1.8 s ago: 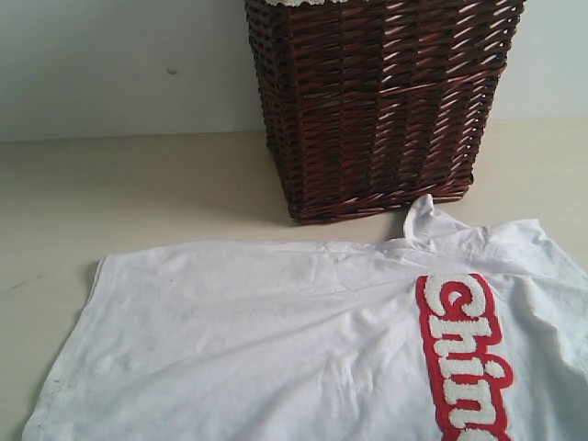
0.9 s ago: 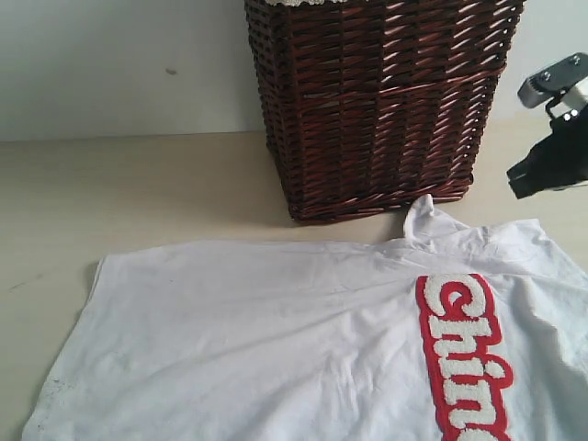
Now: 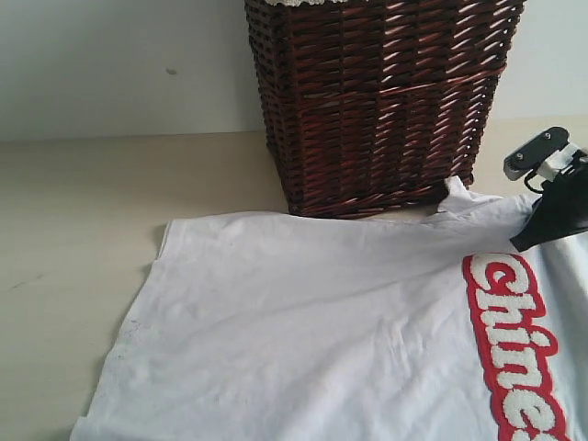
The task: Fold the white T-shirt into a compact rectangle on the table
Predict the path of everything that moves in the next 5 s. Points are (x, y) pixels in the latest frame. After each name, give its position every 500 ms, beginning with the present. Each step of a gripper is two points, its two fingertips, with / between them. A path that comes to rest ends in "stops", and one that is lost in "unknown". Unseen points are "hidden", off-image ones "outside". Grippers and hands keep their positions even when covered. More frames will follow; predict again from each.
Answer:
robot's right gripper: (527, 227)/(528, 226) outside/(566, 282) (566, 336)/(566, 288) (550, 312)/(580, 271) outside outside outside outside stops

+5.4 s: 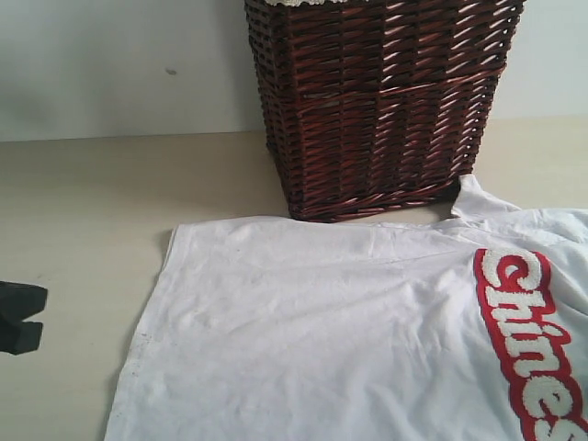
robot's left gripper: (41, 297)/(41, 297) (113, 263)/(114, 264) (115, 347)/outside (142, 353)/outside (167, 323)/(130, 414) (170, 337)/(140, 425) (166, 346)/(136, 434) (166, 377)/(158, 423) (162, 364)/outside (167, 378)/outside (156, 420)/(155, 424)

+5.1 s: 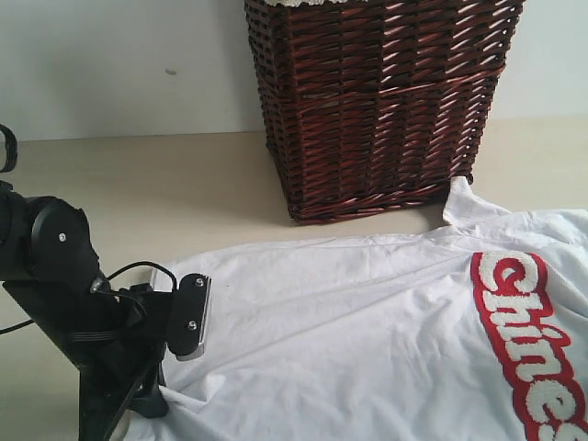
white T-shirt with red lettering: (369, 338) (369, 337) (368, 337) (363, 312) (338, 193) (336, 248) (333, 303) (331, 358) (322, 373) (314, 388) (339, 329)
robot's left gripper: (156, 419)/(155, 423) (159, 418)/(158, 422) (159, 418)/(158, 422) (121, 342)/(121, 345) outside outside outside outside outside (52, 326)/(53, 330) (70, 273)/(72, 276)

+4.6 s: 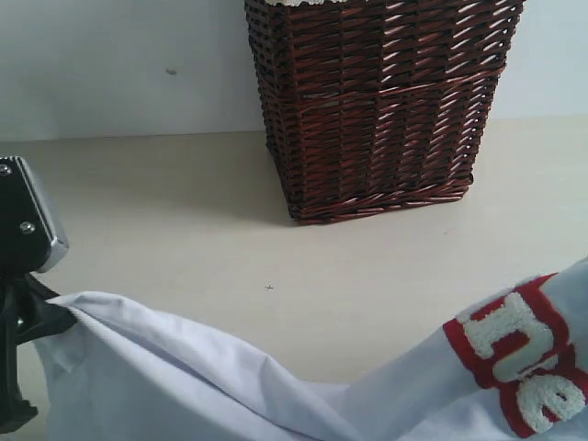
white T-shirt with red lettering: (312, 390) (345, 314) (345, 300) (353, 313) (356, 318) stops
robot's left gripper: (69, 316)/(70, 320) (59, 268)/(61, 270) (73, 213)/(93, 227) (53, 168)/(120, 217) outside outside outside outside stops
robot's right gripper: outside outside outside outside outside outside outside outside outside (581, 227)/(581, 227) outside

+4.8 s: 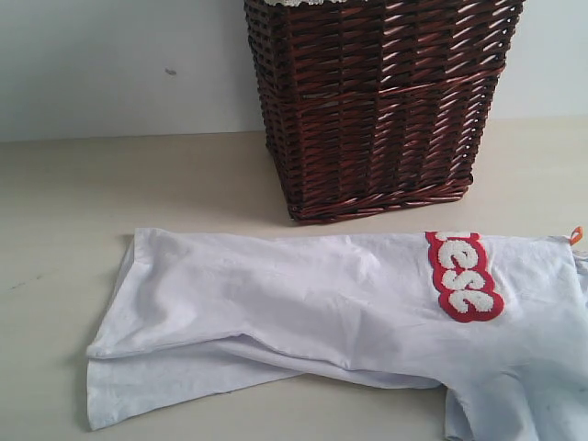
robot's right gripper: outside outside outside (539, 304)/(562, 301) (511, 265)/(524, 267) (510, 238)/(543, 240) (584, 310)/(582, 275) (550, 306)/(552, 276) (543, 302)/(544, 292) (561, 275)/(561, 274) outside

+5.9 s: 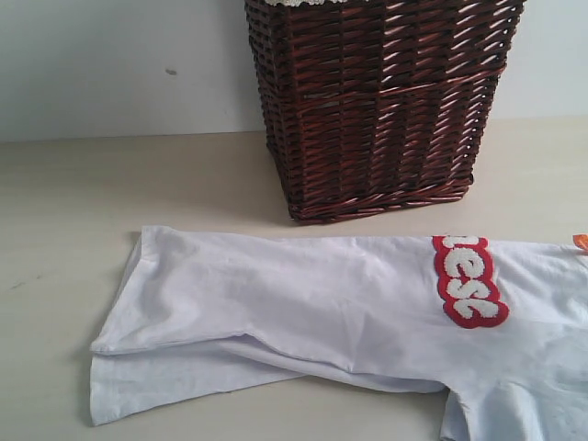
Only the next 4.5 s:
white T-shirt with red lettering: (358, 320) (358, 320) (355, 320) (345, 325) (334, 331) (329, 333) stops
robot's right gripper: outside (491, 268)/(497, 250) (412, 294)/(412, 293) (368, 312)/(368, 311) (414, 315)/(403, 274) outside outside (428, 273)/(428, 271) (427, 238)/(432, 214) (406, 331)/(423, 283)

